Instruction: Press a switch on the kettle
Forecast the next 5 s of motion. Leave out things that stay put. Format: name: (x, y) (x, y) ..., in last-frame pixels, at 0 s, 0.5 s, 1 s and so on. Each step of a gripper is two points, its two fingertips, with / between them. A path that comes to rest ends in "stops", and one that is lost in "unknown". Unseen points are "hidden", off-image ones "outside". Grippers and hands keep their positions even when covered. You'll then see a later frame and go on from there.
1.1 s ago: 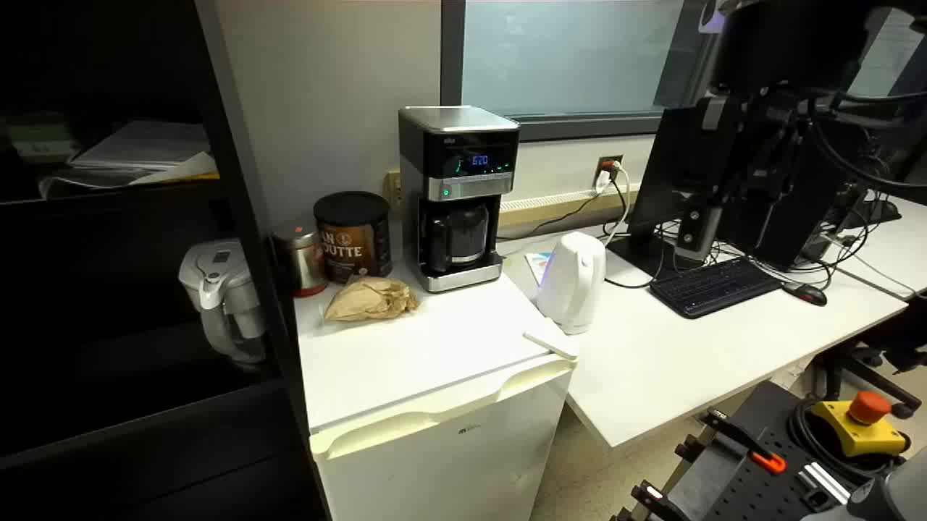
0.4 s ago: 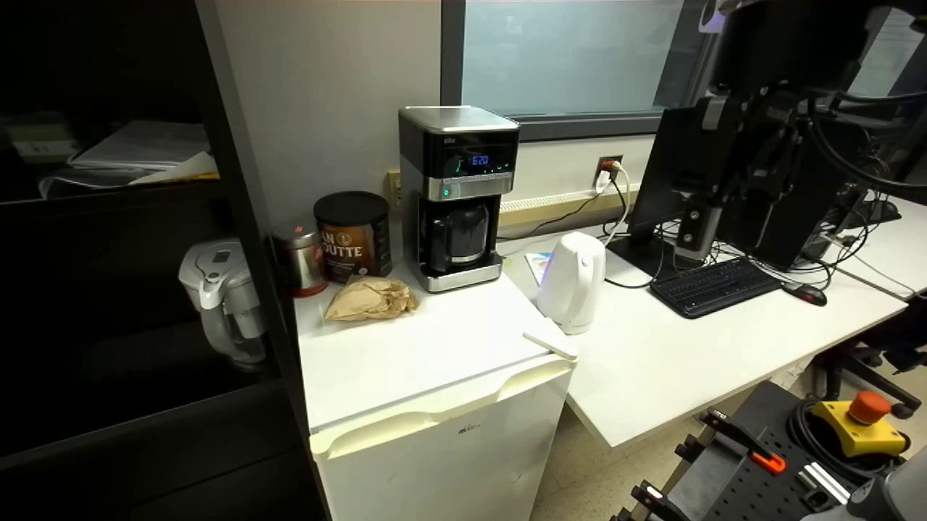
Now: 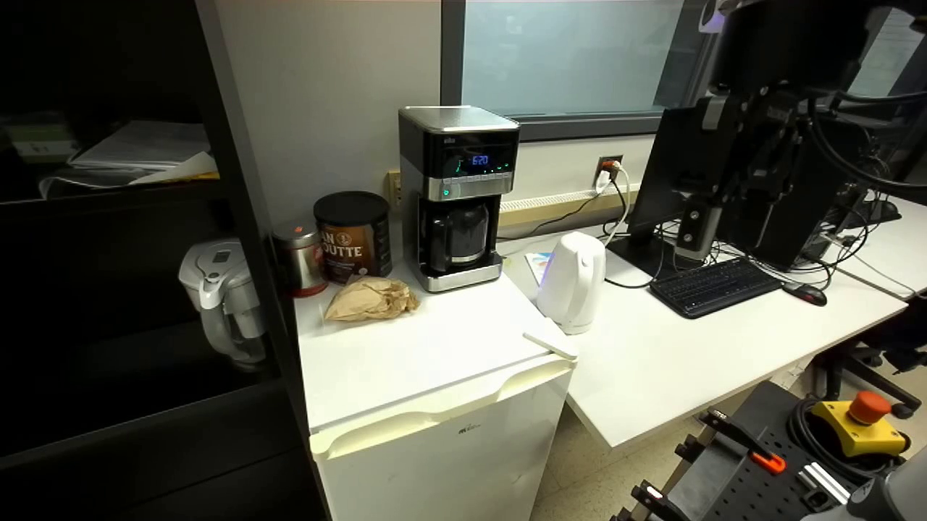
robot gripper: (690, 258)/(756, 249) (675, 247)/(746, 240) (642, 232)/(717, 233) (625, 218)/(697, 227) (610, 204)/(675, 220) (609, 198)/(670, 213) (602, 197)/(658, 213) (593, 200)/(643, 216) (584, 204)/(631, 220) (576, 214)/(623, 228) (575, 226)/(614, 237)

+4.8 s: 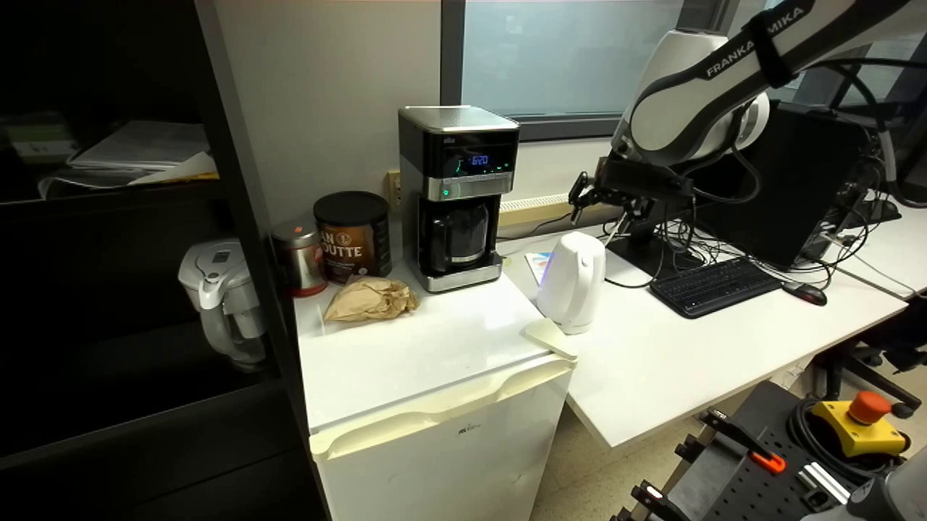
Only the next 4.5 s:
robot gripper: (572, 221)/(617, 234) (580, 234)/(610, 242) (587, 246)/(603, 249) (591, 251)/(597, 253) (587, 257)/(593, 258) (584, 260)/(590, 262) stops

